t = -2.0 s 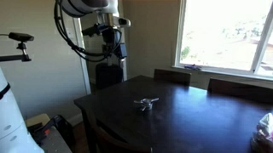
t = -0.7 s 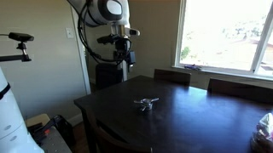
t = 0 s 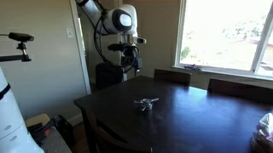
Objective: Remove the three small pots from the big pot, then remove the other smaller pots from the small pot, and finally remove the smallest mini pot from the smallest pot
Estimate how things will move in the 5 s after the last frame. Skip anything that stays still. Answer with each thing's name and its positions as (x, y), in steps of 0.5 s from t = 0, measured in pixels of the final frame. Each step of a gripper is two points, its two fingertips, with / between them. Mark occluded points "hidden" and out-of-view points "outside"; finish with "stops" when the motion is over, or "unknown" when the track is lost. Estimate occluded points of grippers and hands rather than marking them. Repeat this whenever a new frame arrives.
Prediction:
small metal measuring cup: (144, 102) (144, 102) (144, 102) (144, 102) (144, 102) (144, 102) (148, 103) (152, 102) stops
medium metal measuring cup: (148, 103) (148, 103) (148, 103) (148, 103) (148, 103) (148, 103) (151, 104) (154, 103) stops
large metal measuring cup: (147, 105) (147, 105) (147, 105) (147, 105) (147, 105) (147, 105) (150, 106) (154, 104) stops
gripper: (137, 76)/(127, 73) (142, 80)/(133, 77) (149, 85)/(139, 82) (148, 88)/(139, 84) (148, 96)/(140, 93) (149, 100)/(144, 97) (150, 100)/(148, 99) (150, 99)/(149, 99) (150, 97)/(150, 97) (152, 95)/(149, 94) (153, 97)/(146, 94)

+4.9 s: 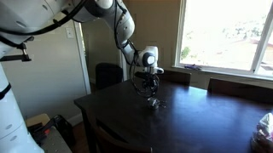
gripper: (153, 97)/(147, 94) (155, 97)/(146, 93) (158, 97)/(151, 94) (158, 101)/(153, 98) (157, 101)/(154, 99) (156, 100)/(155, 99) (156, 100)/(154, 99) (155, 100)/(155, 100) (155, 101)/(155, 101) (155, 100)/(154, 100) (154, 99)/(154, 98)

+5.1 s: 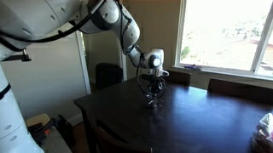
small metal measuring cup: (151, 97) (146, 93) (137, 94) (130, 100) (129, 102) stops
gripper: (154, 98)/(154, 98) (152, 94)/(152, 94) (142, 95)/(142, 95) (133, 102)/(133, 102) (137, 101)/(133, 101) (141, 94)/(132, 93) (149, 91)/(139, 90) (150, 93)/(142, 91) (152, 97)/(147, 94) (154, 100)/(150, 97) (154, 102)/(151, 99)

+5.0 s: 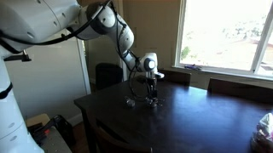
medium metal measuring cup: (154, 101) (153, 100) (153, 99) (153, 99) (152, 97) (152, 95) (148, 91) (142, 87) (137, 89) (135, 93) (136, 95)
gripper: (154, 102)/(151, 99) (154, 100)/(153, 99) (154, 100)/(153, 99) (154, 100)/(154, 99) (154, 97)/(153, 96) (153, 93)/(153, 93) (150, 89)/(149, 89) (143, 86)/(142, 86) (137, 88)/(137, 88) (136, 92)/(136, 92) (137, 94)/(136, 94)

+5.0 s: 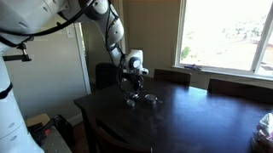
gripper: (137, 94)/(136, 94) (139, 94)/(138, 93) (141, 94)/(137, 92) (143, 96)/(135, 92) (141, 97)/(135, 94) (141, 98)/(135, 95) (141, 100)/(137, 97) (140, 99)/(139, 98) (140, 97)/(140, 97) (140, 96)/(140, 96) (140, 95)/(139, 95)

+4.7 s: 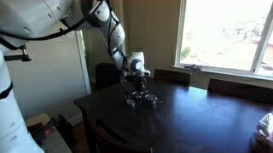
medium metal measuring cup: (137, 95) (137, 95) (137, 95) (136, 96) (137, 96) (139, 97) (140, 98) stops
gripper: (140, 95)/(140, 95) (140, 95)/(139, 95) (139, 96)/(139, 95) (139, 97)/(138, 96) (140, 97)/(139, 96) (142, 97)/(142, 97) (144, 98)/(143, 98) (147, 97)/(141, 97) (148, 93)/(138, 93) (150, 91)/(139, 93) (149, 94)/(137, 96)

